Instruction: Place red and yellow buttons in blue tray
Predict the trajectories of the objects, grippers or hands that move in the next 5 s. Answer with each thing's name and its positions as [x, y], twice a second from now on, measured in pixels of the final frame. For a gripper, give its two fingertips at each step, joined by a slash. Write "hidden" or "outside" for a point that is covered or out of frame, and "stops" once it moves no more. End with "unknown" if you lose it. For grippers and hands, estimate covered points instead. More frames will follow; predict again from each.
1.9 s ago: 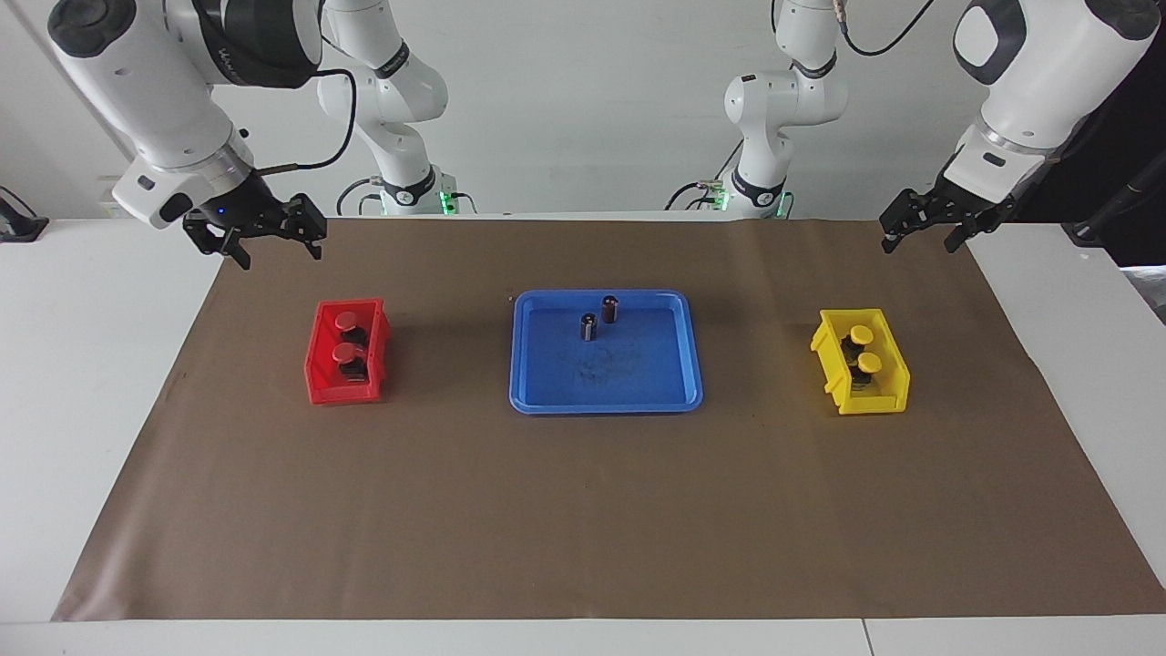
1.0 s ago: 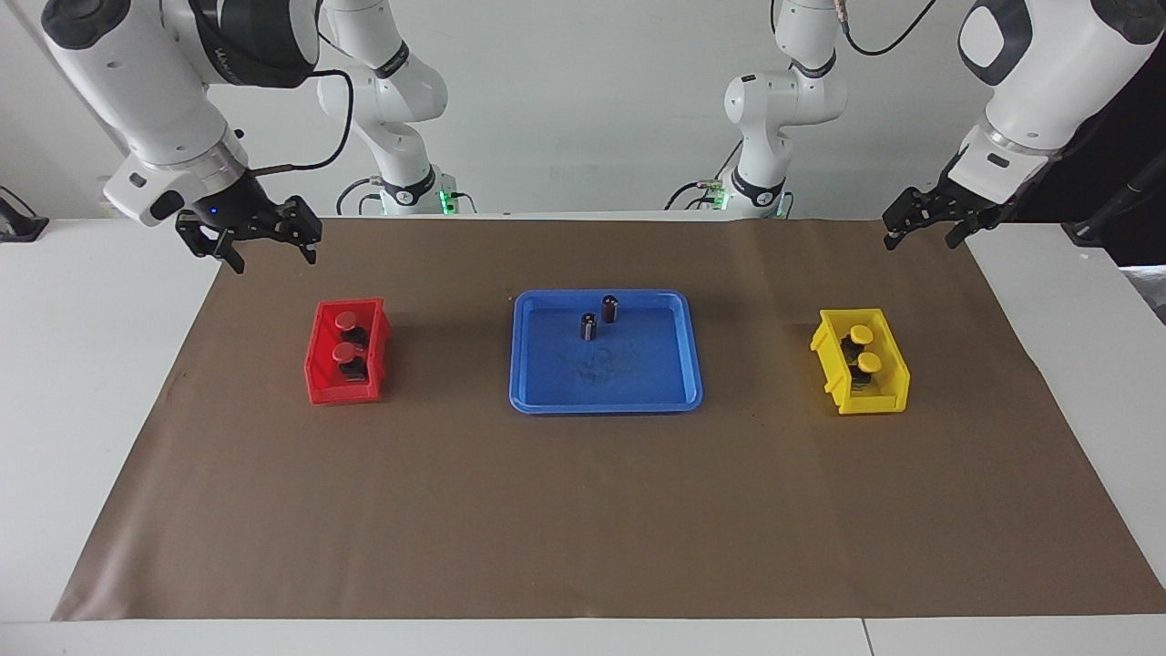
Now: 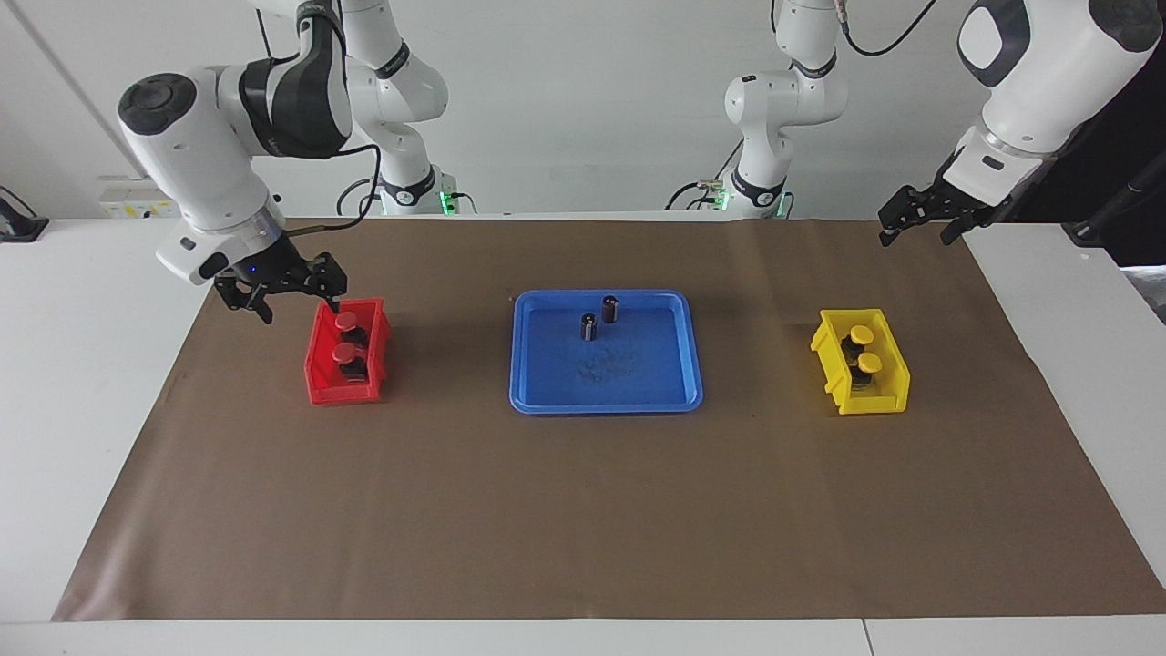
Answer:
red push button: [348, 361] [348, 361] [348, 361] [348, 361] [348, 361] [342, 355] [384, 344] [514, 358] [580, 365] stops
robot's left gripper: [888, 240]/[945, 239] [890, 240]/[946, 237] [885, 239]/[941, 237] [883, 238]/[939, 236] [880, 237]/[935, 235] [877, 239]/[928, 237] [858, 275]/[902, 274] [850, 331]/[889, 328] [853, 334]/[884, 332] stops
robot's right gripper: [268, 315]/[331, 306] [299, 348]/[354, 341] [317, 364]/[357, 359] [324, 368]/[362, 362] [331, 367]/[360, 362] [329, 362]/[351, 358] [377, 345]/[403, 341] [549, 360]/[572, 360] [573, 371]/[595, 372] stops

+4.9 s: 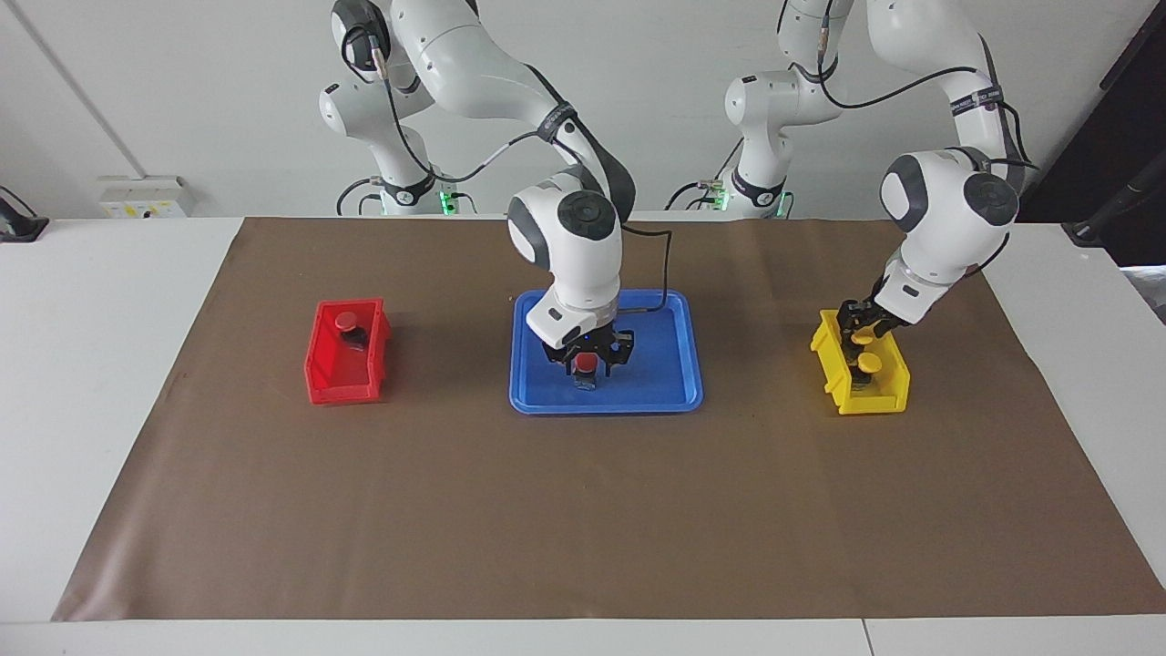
red push button: [352, 330] [352, 330] [352, 330] [352, 330] [352, 330] [352, 330] [352, 330] [352, 330] [352, 330] [345, 325] [389, 331]
yellow push button: [856, 341] [856, 341] [856, 341] [861, 338] [839, 317] [764, 314] [675, 358] [652, 360] [633, 359] stops
robot's left gripper: [847, 337]/[878, 335] [845, 338]/[876, 335] [853, 338]/[874, 336] [856, 336]/[877, 335] [878, 298]/[900, 296] [747, 297]/[769, 294] [670, 351]/[691, 348] [646, 355]/[665, 348] [627, 356]/[645, 348] stops
robot's right gripper: [570, 372]/[605, 374] [437, 345]/[480, 344] [321, 317]/[360, 310] [317, 322]/[352, 315] [322, 326]/[355, 319] [326, 326]/[357, 320] [336, 330]/[366, 323] [335, 329]/[364, 322] [338, 327]/[359, 322] [333, 322]/[356, 317] [329, 313]/[354, 307]

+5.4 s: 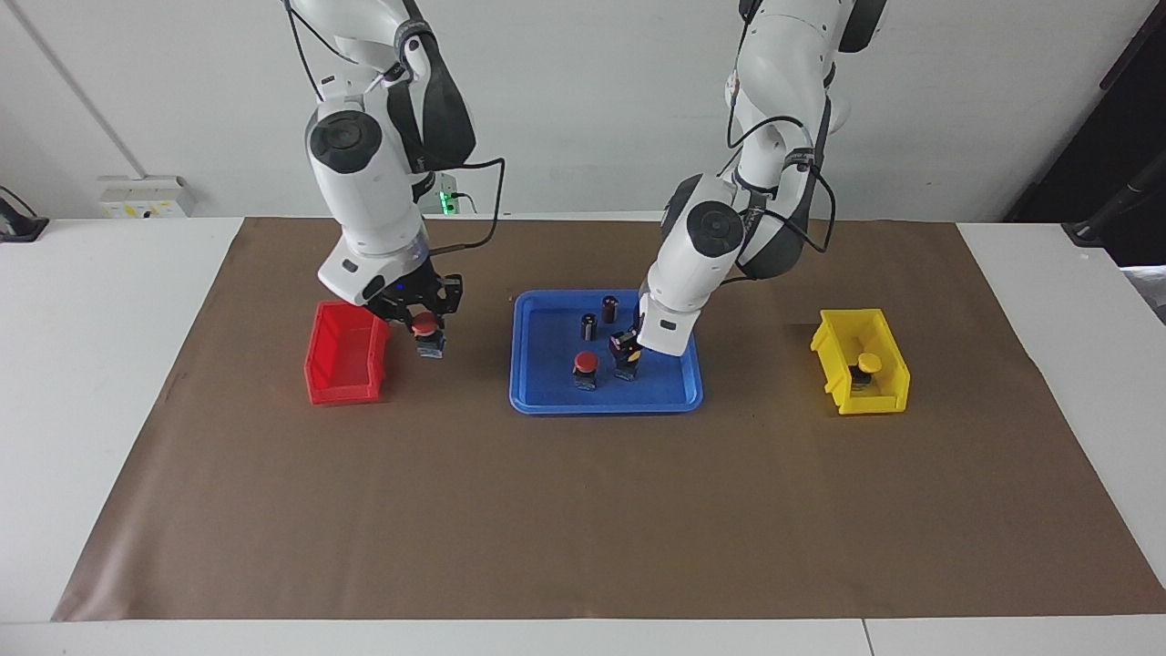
red push button: [426, 337] [490, 354] [529, 370] [541, 373] stops
yellow push button: [865, 368] [865, 368] [865, 368] [865, 368] [865, 368] [865, 368] [865, 368] [865, 367] [865, 351] [846, 338] [754, 337]
robot's left gripper: [622, 361]/[647, 348] [651, 338]/[693, 318] [853, 330]/[901, 325] [858, 354]/[901, 353] [856, 359]/[890, 357] [859, 359]/[889, 358] [865, 362]/[895, 360] [861, 368]/[890, 367] [863, 369]/[885, 368] [856, 331]/[880, 329] [747, 333]/[770, 330]
robot's right gripper: [415, 329]/[441, 326] [482, 346]/[506, 344] [519, 364]/[542, 362] [529, 367]/[552, 366] [516, 367]/[560, 364] [405, 319]/[467, 324] [253, 269]/[319, 276] [184, 251]/[250, 252] [180, 243]/[245, 248] [182, 244]/[246, 249] [193, 247]/[256, 250]

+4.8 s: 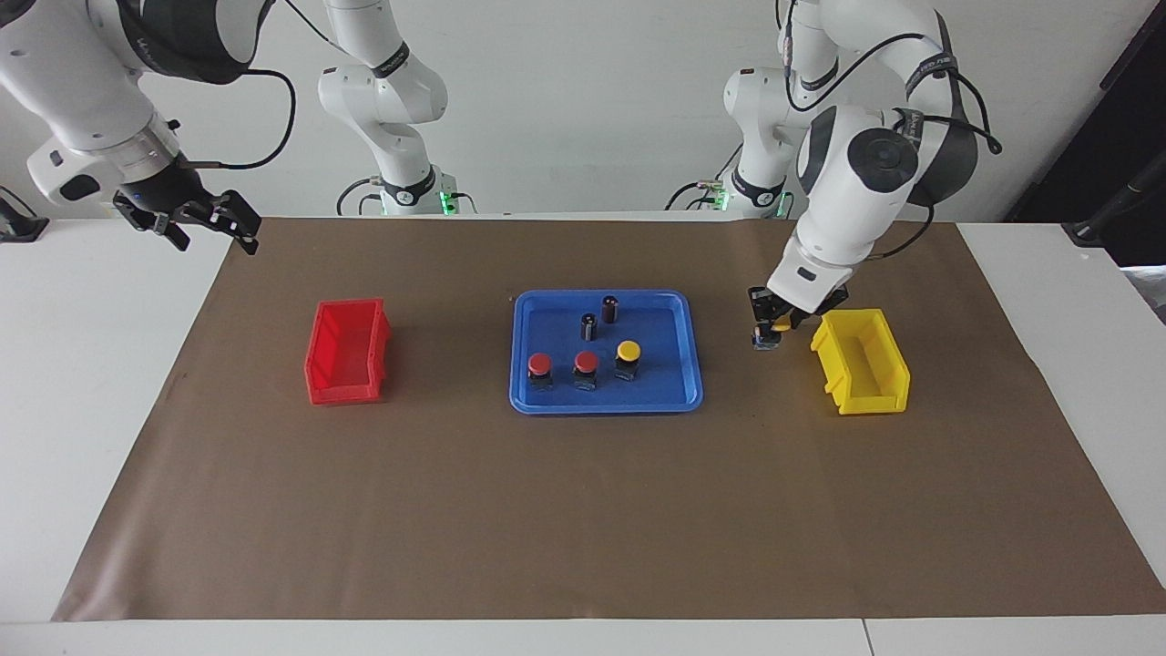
yellow push button: [771, 333] [724, 345] [704, 353] [687, 351] [676, 356] [676, 361] [676, 363] [671, 363] [663, 363] stops
robot's left gripper: [765, 327]/[789, 325] [719, 340]/[741, 337] [698, 350]/[720, 348] [680, 346]/[702, 345] [669, 353]/[690, 352] [671, 356]/[693, 355] [670, 358]/[692, 357] [667, 359]/[689, 357] [652, 360]/[676, 357] [644, 358]/[689, 353] [675, 316]/[728, 308]
robot's right gripper: [186, 245]/[250, 249] [210, 250]/[275, 251] stops

